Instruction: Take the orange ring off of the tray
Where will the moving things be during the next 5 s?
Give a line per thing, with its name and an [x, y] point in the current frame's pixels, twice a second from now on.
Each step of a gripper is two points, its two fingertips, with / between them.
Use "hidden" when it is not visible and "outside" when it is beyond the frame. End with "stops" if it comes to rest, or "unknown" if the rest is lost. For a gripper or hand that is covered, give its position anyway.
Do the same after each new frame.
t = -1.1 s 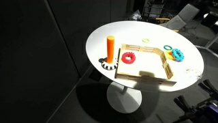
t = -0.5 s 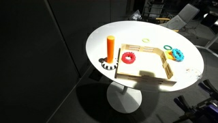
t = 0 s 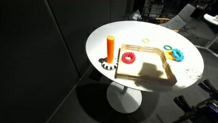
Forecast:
gripper: [212, 16]/[196, 19] [192, 21]/[176, 22] [180, 31]/[165, 33] [179, 30]/[164, 33] [176, 34]/[162, 36] [166, 39]/[152, 42] [154, 44]/[142, 48] [148, 48]/[136, 52] [145, 51]/[133, 55] [141, 52]/[130, 56] [136, 54]/[132, 55]

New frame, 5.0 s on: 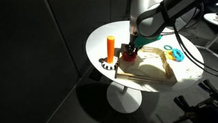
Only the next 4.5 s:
red textured ring: [129, 56] [131, 45] [138, 39] [146, 42] [155, 45] [159, 46] [158, 47] [157, 47] stops
gripper: [136, 54]/[132, 55] [136, 42]/[132, 44] [148, 36]/[144, 37] [164, 39]/[160, 40] [173, 41]/[165, 43] [176, 41]/[162, 43] [175, 39]/[160, 41] [182, 31]/[167, 33] [197, 15]/[180, 17] outside

